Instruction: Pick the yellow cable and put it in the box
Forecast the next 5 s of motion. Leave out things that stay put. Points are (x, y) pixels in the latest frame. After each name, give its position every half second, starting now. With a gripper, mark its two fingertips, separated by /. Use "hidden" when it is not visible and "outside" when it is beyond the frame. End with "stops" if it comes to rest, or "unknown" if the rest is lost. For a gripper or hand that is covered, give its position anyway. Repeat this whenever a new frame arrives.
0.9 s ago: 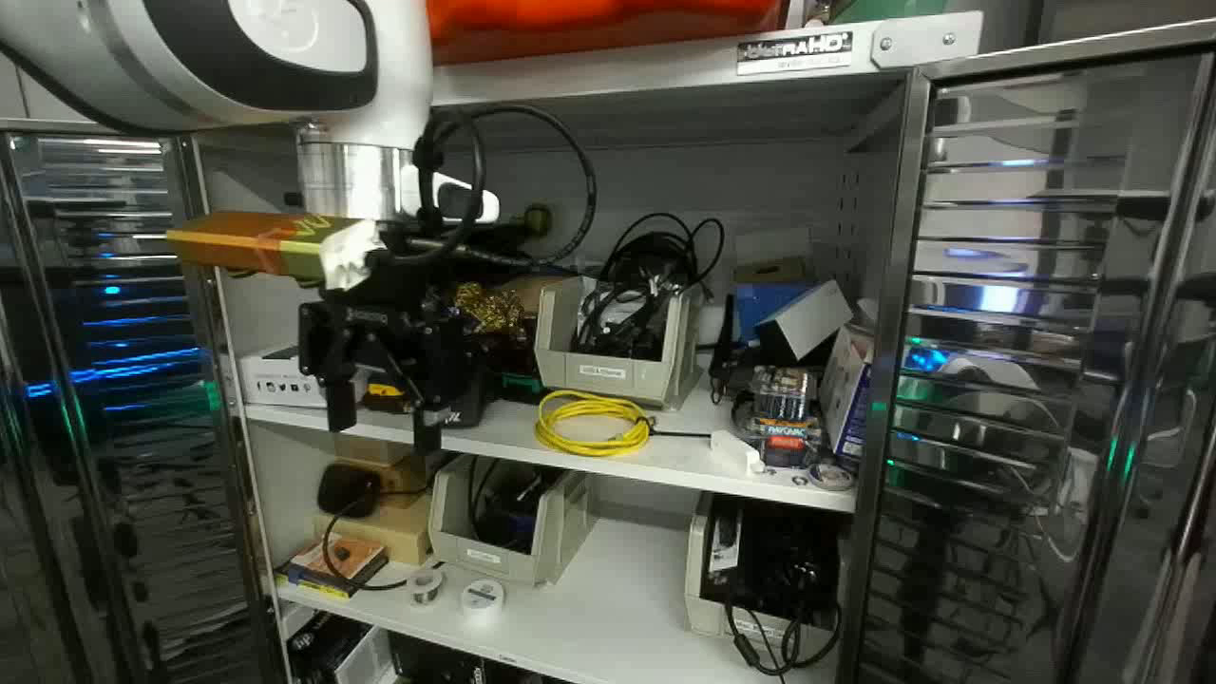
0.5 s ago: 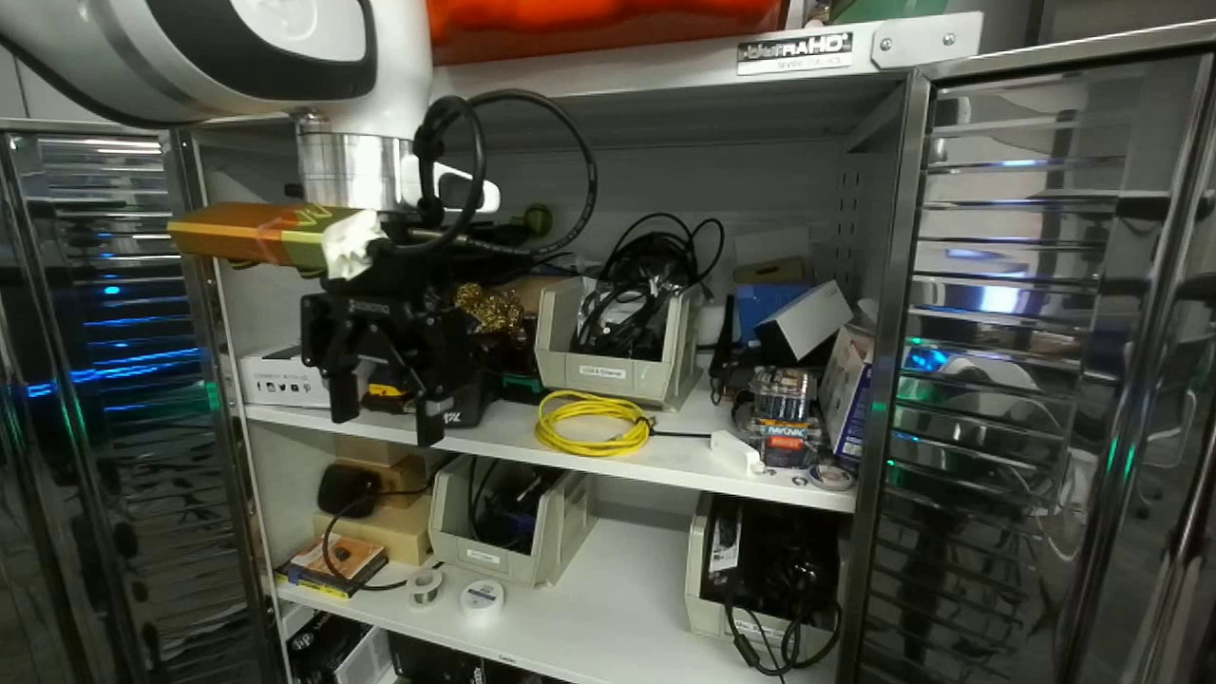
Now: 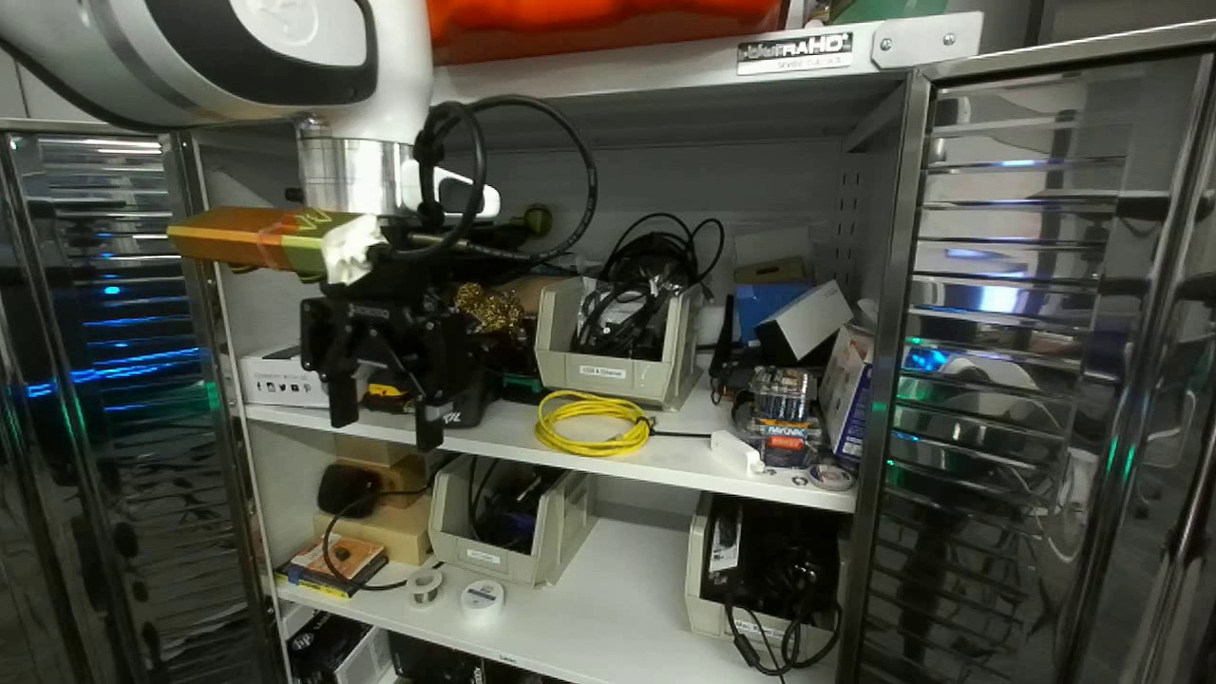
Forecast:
coiled yellow cable: (593, 424) (593, 424) (593, 424) (593, 424) (593, 424) (590, 425) (586, 428) (583, 432) (581, 408) (580, 371) (593, 325)
gripper: (433, 447)/(352, 426) (486, 498)/(406, 478) (585, 503)/(519, 475) (632, 474)/(580, 439) (659, 457)/(612, 422) (650, 455)/(605, 424) (642, 450)/(615, 435) (633, 456)/(624, 452) (621, 483)/(611, 479) (625, 416)/(617, 413) (641, 304)/(632, 303)

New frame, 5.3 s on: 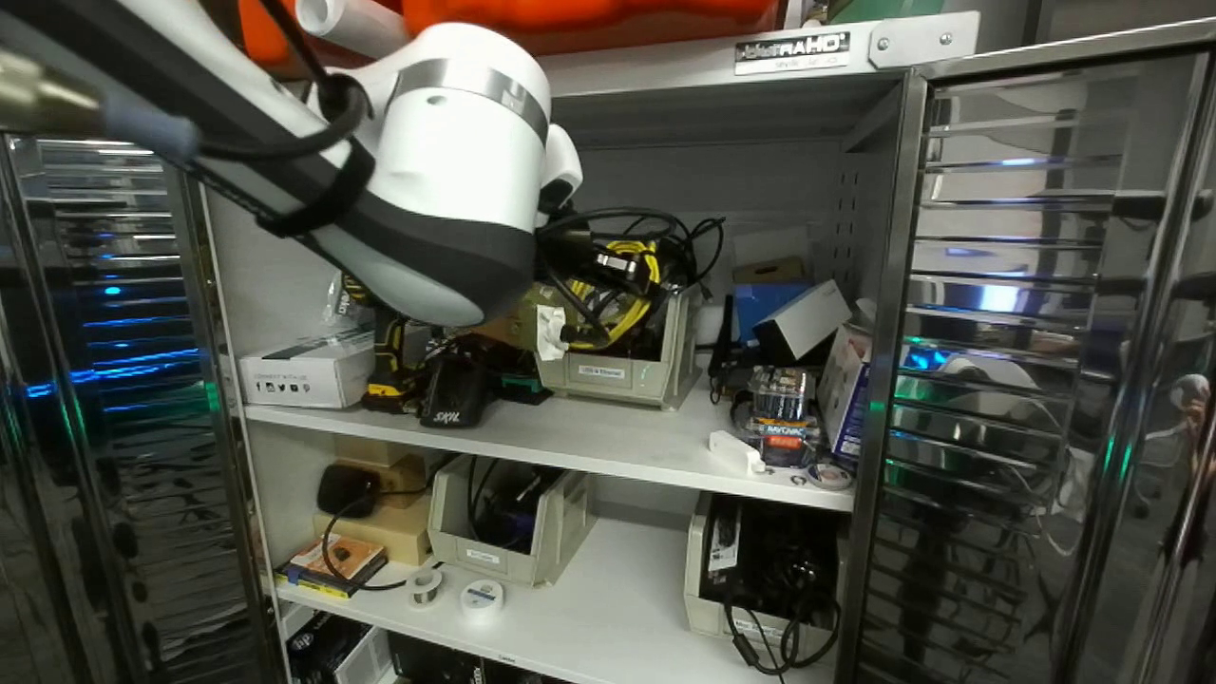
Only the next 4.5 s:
gripper: (652, 294)/(644, 293) (653, 315)/(646, 314) (646, 272)/(639, 271) (656, 282)/(650, 281) (660, 287)/(638, 285) (653, 299)/(611, 296) (615, 341)/(569, 334) (578, 431)/(522, 407) (514, 612)/(463, 562) outside/(344, 663)

